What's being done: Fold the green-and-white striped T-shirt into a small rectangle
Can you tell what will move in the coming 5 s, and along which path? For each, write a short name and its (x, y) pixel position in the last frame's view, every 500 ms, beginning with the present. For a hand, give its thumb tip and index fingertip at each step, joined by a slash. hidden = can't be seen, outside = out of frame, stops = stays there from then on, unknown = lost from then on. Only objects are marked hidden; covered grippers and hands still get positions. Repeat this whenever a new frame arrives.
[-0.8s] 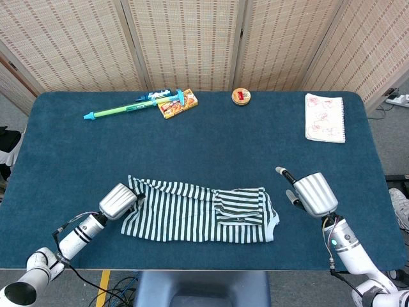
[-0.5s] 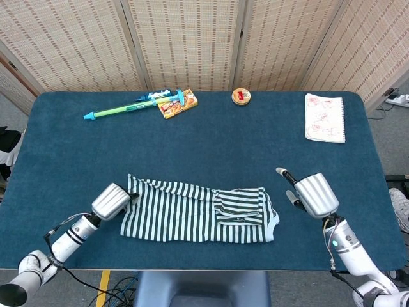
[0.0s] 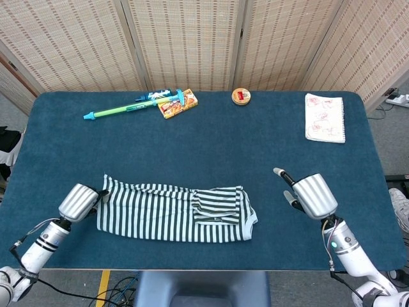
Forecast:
green-and-white striped T-shirt: (175, 212) (160, 212) (171, 212) (187, 213) (195, 212) (198, 212) stops
left robot hand: (105, 200)/(108, 193) (90, 200)/(93, 192) (126, 197)/(129, 189) (166, 197)/(170, 188) (200, 200)/(205, 191) (220, 203)/(225, 194) (231, 203)/(236, 194) (234, 206)/(246, 181) (210, 200)/(224, 160) (145, 189)/(150, 149) (71, 201)/(61, 162)
right robot hand: (286, 192)/(275, 169) (285, 191)/(275, 169) (295, 193)/(286, 170) (306, 191)/(298, 167) (314, 189)/(307, 165) (318, 189)/(311, 165) (320, 188)/(314, 164) (323, 188)/(317, 164) (326, 188)/(320, 164) (331, 193)/(325, 169) (337, 211)/(332, 180)

